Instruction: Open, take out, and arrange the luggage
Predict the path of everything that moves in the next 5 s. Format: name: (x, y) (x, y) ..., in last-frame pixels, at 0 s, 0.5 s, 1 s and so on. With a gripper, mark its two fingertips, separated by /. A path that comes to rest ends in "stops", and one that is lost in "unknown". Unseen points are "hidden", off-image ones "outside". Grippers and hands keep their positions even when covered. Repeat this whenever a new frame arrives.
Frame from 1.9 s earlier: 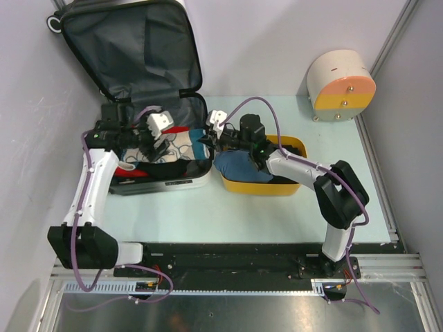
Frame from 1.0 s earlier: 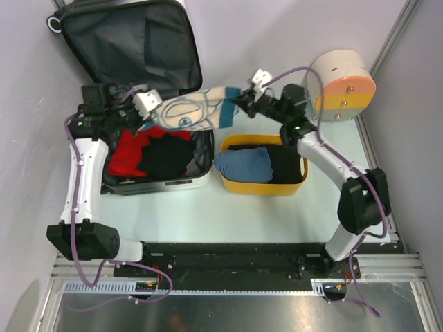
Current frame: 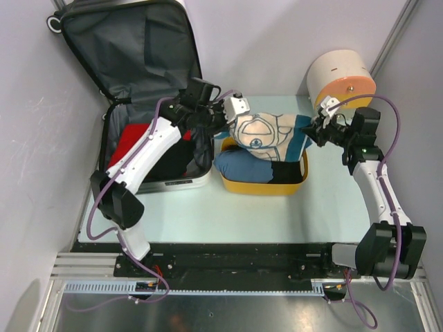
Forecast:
cream and teal patterned towel: (269, 136) (266, 159) (262, 160) (259, 161) stops
robot's left gripper: (229, 129)/(229, 129) (224, 166)/(227, 180) (221, 150)/(226, 173) (232, 160)/(239, 176) (224, 147)/(233, 164) (148, 147)/(165, 158) (150, 161)/(168, 167) (140, 158)/(158, 158) (155, 155)/(159, 155) (154, 153)/(166, 152) (159, 162)/(170, 160)
robot's right gripper: (301, 127)/(301, 127) (294, 172)/(300, 152) (302, 174)/(312, 149) (276, 180)/(283, 165) (279, 178)/(288, 161) (268, 156)/(281, 136) (258, 156)/(271, 138) (257, 155)/(270, 137) stops

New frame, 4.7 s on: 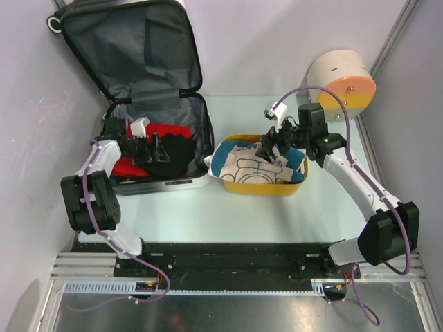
black garment: (169, 156) (173, 152) (193, 145) (247, 135) (274, 141) (278, 159) (279, 160) stops
red folded garment: (151, 150) (151, 150) (151, 150) (151, 150) (151, 150) (151, 150) (151, 150) (152, 150) (154, 150) (156, 147) (157, 141)
robot's left gripper: (154, 162)/(169, 160) (172, 161)/(174, 160) (172, 139)/(173, 139) (224, 131)/(226, 131) (279, 149)/(281, 149) (268, 162)/(281, 162) (206, 130)/(220, 134) (153, 155)/(173, 159) (141, 164)/(154, 179) (151, 163)/(153, 166) (160, 150)/(160, 150)
robot's right gripper: (256, 154)/(268, 136) (254, 151)/(267, 134) (254, 150)/(266, 133) (277, 135)/(294, 124) (319, 131)/(339, 125) (282, 154)/(295, 142) (262, 165)/(270, 146) (267, 174)/(271, 154) (267, 168)/(277, 147) (264, 155)/(276, 136) (261, 150)/(274, 132)

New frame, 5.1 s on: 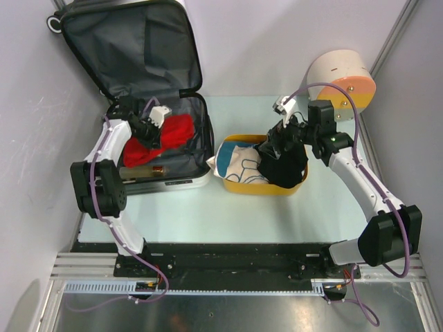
cream and teal patterned towel: (257, 162) (257, 162) (257, 162) (257, 162) (257, 162) (257, 163) (258, 164) (258, 165) (257, 160) (257, 141) (261, 114)
red folded garment: (158, 139) (167, 112) (205, 87) (253, 130) (264, 151) (263, 152) (262, 154) (260, 153) (258, 148) (258, 129) (262, 104)
yellow basket: (264, 166) (264, 166) (264, 166) (264, 166) (264, 166) (264, 166) (264, 166) (263, 166) (261, 161) (260, 144) (264, 119)
robot's left gripper: (161, 147)/(161, 147) (156, 107)/(156, 107) (193, 82)/(193, 82) (252, 147)/(252, 147) (269, 164)/(272, 173) (233, 138)/(243, 157) (232, 164)/(239, 178) (204, 138)/(216, 153) (169, 127)/(185, 138) (163, 131)/(181, 141) (162, 131)/(179, 140)
robot's right gripper: (260, 147)/(272, 130) (257, 143)/(270, 126) (278, 135)/(293, 122) (299, 135)/(315, 127) (294, 145)/(308, 132) (281, 171)/(290, 151) (274, 180)/(281, 161) (269, 185)/(277, 162) (263, 194)/(269, 171) (265, 158)/(267, 152) (266, 130)/(269, 124)

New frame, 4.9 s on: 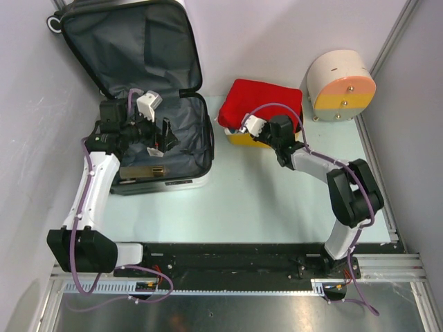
cream and teal patterned towel: (261, 116) (265, 105) (261, 98) (254, 97) stops
red folded garment: (262, 105) (266, 95) (262, 89) (253, 88) stops
yellow basket: (263, 120) (269, 109) (265, 103) (256, 101) stops
robot's left gripper: (162, 131)/(179, 140) (161, 131)/(179, 140) (160, 131)/(178, 140) (158, 131)/(177, 140) (157, 122)/(176, 131) (162, 117)/(180, 127) (162, 114)/(180, 123) (161, 114)/(179, 122) stops
robot's right gripper: (265, 131)/(268, 126) (275, 117)/(277, 112) (270, 110)/(271, 105) (255, 116)/(259, 102) (278, 102)/(293, 83) (338, 98)/(356, 95) (343, 93)/(356, 93) (348, 88)/(353, 88) (344, 92)/(353, 93) (343, 90)/(347, 90) (343, 101)/(348, 100)

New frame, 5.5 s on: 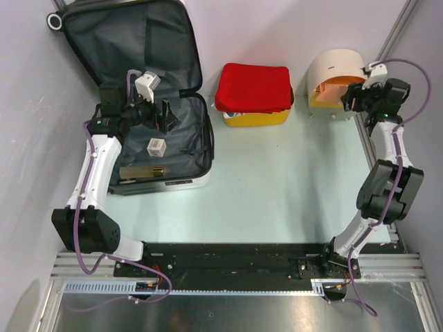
robot's right gripper: (342, 97)/(357, 94) (351, 50)/(367, 60) (341, 66)/(349, 82) (345, 61)/(351, 76) (348, 70)/(350, 74) (349, 73)/(349, 73) (344, 72)/(344, 72) (345, 56)/(348, 69) (348, 56)/(353, 79) (351, 53)/(355, 75) (352, 52)/(354, 75)

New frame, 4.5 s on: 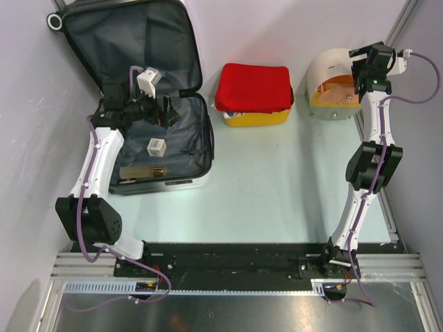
round cream organizer cabinet: (337, 84) (337, 84) (337, 84) (337, 84) (337, 84) (337, 84) (337, 84) (336, 84) (335, 86) (332, 100) (330, 108)
orange cabinet door: (342, 94) (342, 94) (344, 94) (346, 93) (345, 94) (343, 94) (342, 94) (341, 94) (339, 97) (334, 115) (330, 129)
robot's left gripper: (163, 109)/(181, 116) (162, 108)/(180, 115) (163, 110)/(181, 117) (163, 113)/(181, 120) (163, 114)/(181, 121) (162, 114)/(180, 121) (162, 114)/(180, 121) (162, 114)/(181, 121) (163, 114)/(181, 121) (165, 117)/(182, 124) (167, 117)/(183, 125)
robot's right gripper: (351, 53)/(355, 75) (351, 52)/(353, 75) (324, 59)/(347, 53) (348, 70)/(365, 46) (344, 82)/(357, 59) (345, 76)/(355, 54) (344, 77)/(347, 56) (344, 74)/(345, 69) (344, 72)/(345, 72) (339, 90)/(339, 89) (331, 111)/(337, 87)

